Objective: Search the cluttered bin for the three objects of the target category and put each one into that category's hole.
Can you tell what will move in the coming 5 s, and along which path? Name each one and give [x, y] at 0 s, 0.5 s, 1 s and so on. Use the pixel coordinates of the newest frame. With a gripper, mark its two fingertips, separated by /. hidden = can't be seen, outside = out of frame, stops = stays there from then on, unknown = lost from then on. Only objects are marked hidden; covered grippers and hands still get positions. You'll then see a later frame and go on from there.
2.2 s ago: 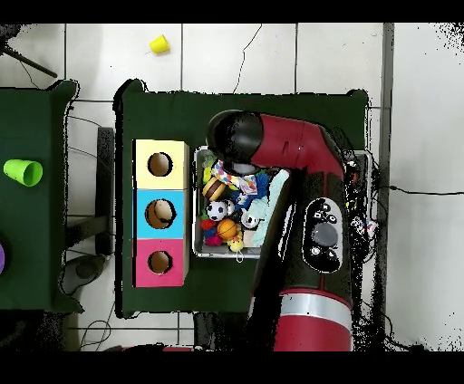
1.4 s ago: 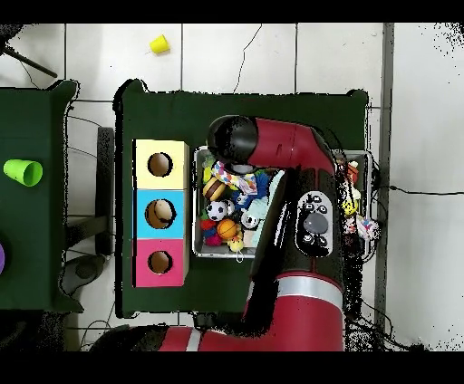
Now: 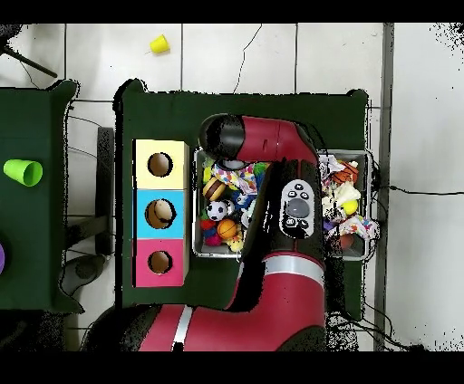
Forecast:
gripper: [242, 147]/[242, 147] [237, 148]/[237, 148] [235, 148]/[235, 148] [241, 147]/[241, 147] [246, 142]/[246, 142] [244, 143]/[244, 143] [235, 148]/[235, 148] [226, 152]/[226, 152] stops

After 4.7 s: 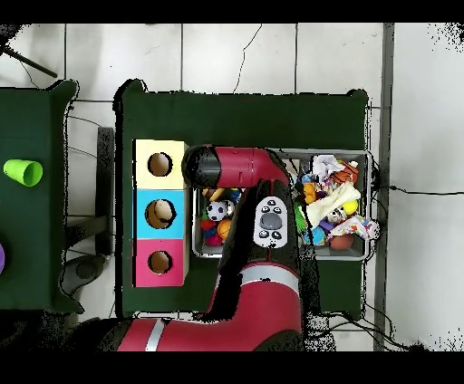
gripper: [225, 153]/[225, 153] [223, 152]/[223, 152] [216, 150]/[216, 150] [216, 147]/[216, 147] [216, 147]/[216, 147] [220, 159]/[220, 159] [226, 164]/[226, 164] [226, 167]/[226, 167] [226, 167]/[226, 167] [228, 166]/[228, 166] [234, 164]/[234, 164]

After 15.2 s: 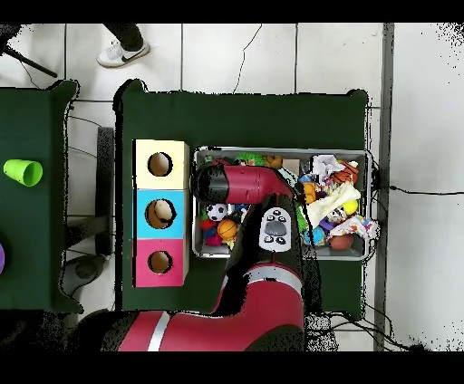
gripper: [234, 164]/[234, 164] [234, 164]/[234, 164] [234, 164]/[234, 164] [229, 164]/[242, 163] [230, 163]/[244, 162] [225, 163]/[238, 161] [221, 164]/[234, 161] [224, 164]/[237, 162] [226, 165]/[239, 163] [223, 167]/[236, 165] [217, 167]/[230, 164]

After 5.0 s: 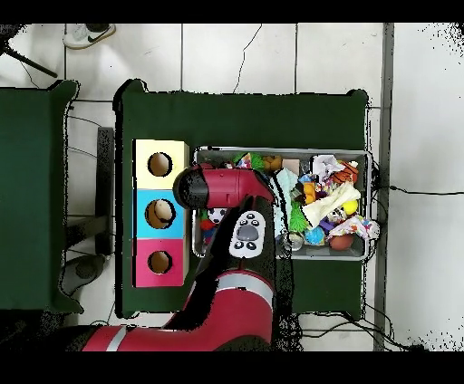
gripper: [217, 167]/[230, 164] [216, 167]/[230, 165] [217, 167]/[230, 165] [224, 166]/[224, 166] [225, 166]/[225, 166] [225, 162]/[225, 162] [232, 153]/[232, 153] [237, 148]/[237, 148] [233, 149]/[233, 149] [236, 148]/[236, 148] [239, 149]/[239, 149]

